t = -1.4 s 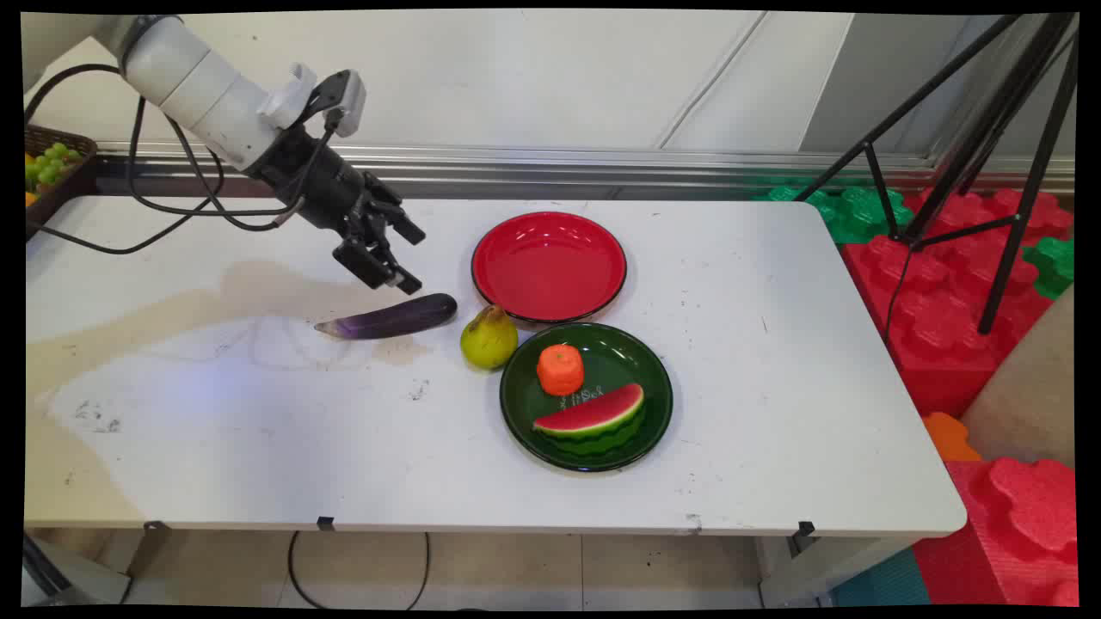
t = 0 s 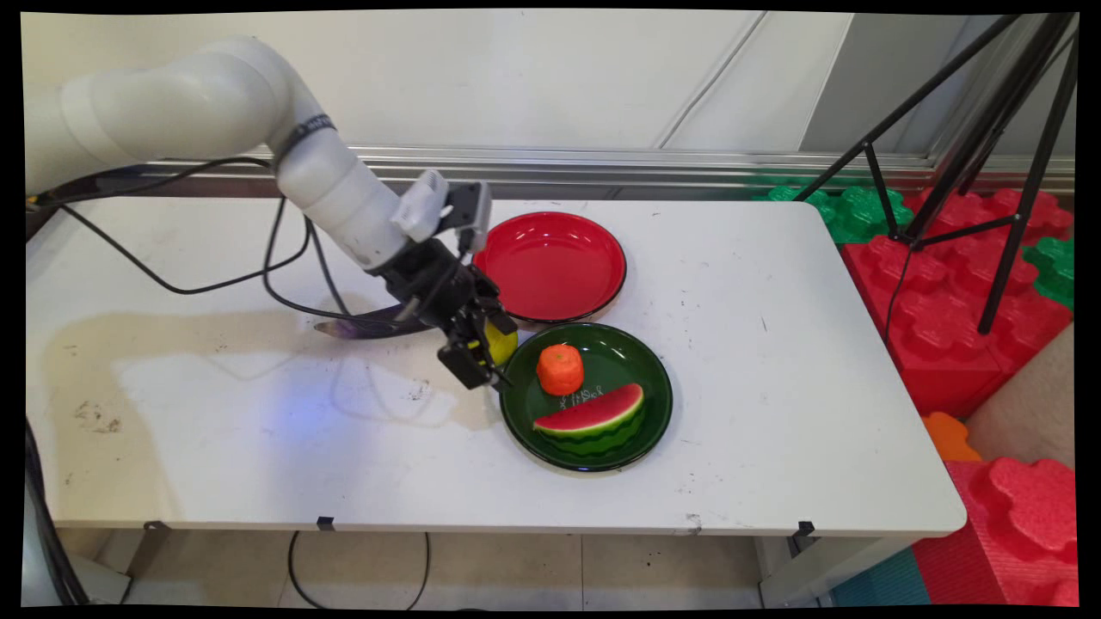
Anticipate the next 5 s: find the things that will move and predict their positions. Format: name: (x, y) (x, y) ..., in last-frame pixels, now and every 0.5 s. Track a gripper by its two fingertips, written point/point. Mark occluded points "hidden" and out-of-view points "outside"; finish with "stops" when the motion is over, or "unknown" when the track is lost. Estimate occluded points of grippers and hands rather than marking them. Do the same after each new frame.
orange toy fruit: (561, 370) (561, 370) (561, 370) (561, 370) (564, 371) (564, 362) (553, 342) (522, 312) (467, 306) (412, 329) (390, 353)
black robot gripper: (504, 385)/(513, 330) (533, 387)/(540, 335) (555, 391)/(559, 341) (565, 395)/(566, 346) (570, 390)/(567, 351) (571, 379)/(568, 343) (560, 357)/(558, 323) (530, 329)/(528, 295) (474, 325)/(472, 288) (418, 348)/(418, 310) (396, 371)/(395, 335)

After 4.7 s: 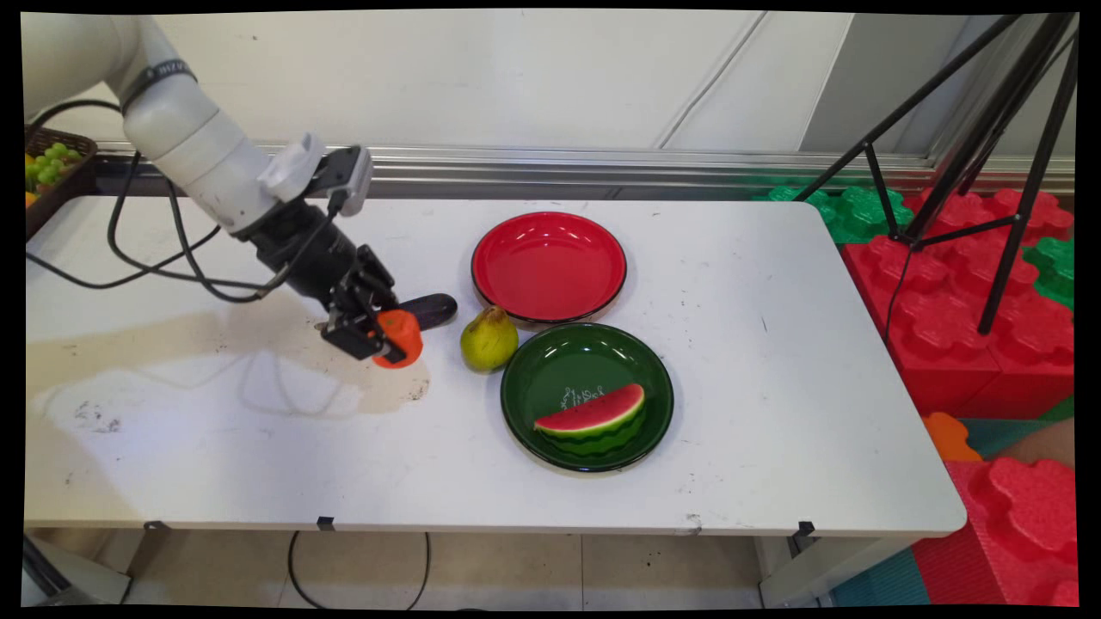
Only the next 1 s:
orange toy fruit: (396, 339) (387, 361) (389, 381)
black robot gripper: (401, 358)/(401, 320) (394, 378)/(393, 341) (392, 395)/(397, 353)

